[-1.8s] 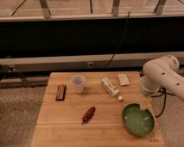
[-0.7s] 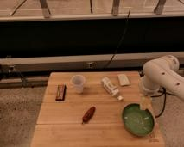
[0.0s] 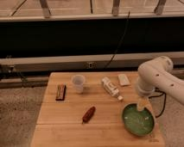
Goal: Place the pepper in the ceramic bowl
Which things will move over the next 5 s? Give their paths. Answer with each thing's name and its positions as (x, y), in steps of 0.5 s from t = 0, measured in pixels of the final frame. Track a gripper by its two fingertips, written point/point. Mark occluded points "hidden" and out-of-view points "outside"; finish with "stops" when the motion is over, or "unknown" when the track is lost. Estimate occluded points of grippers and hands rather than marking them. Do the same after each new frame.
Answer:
robot's right gripper: (139, 106)/(134, 86) (131, 108)/(124, 87) (123, 110)/(114, 90) (117, 111)/(106, 93) (113, 112)/(101, 95) (108, 113)/(94, 99) (104, 115)/(89, 103) (102, 117)/(87, 105) stops

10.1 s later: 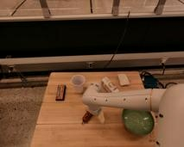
dark red pepper: (89, 115) (89, 115) (89, 115) (89, 115) (89, 115) (92, 119) (92, 119) (93, 116) (95, 114) (100, 113) (107, 112)
robot's right gripper: (101, 120)/(86, 109) (101, 120)/(86, 109) (101, 120)/(86, 109) (101, 120)/(86, 109) (100, 120)/(86, 110) (95, 116)/(90, 112) (94, 115)/(93, 114) (95, 114)/(94, 113) (98, 110)/(97, 110) (103, 109)/(102, 108) (109, 107)/(108, 106)

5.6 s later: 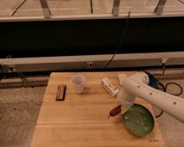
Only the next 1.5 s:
dark red pepper: (116, 110) (122, 111) (125, 112) (126, 112)
robot's right gripper: (119, 108)/(118, 106) (125, 109)/(124, 107) (127, 109)/(126, 108) (129, 110)/(126, 107)

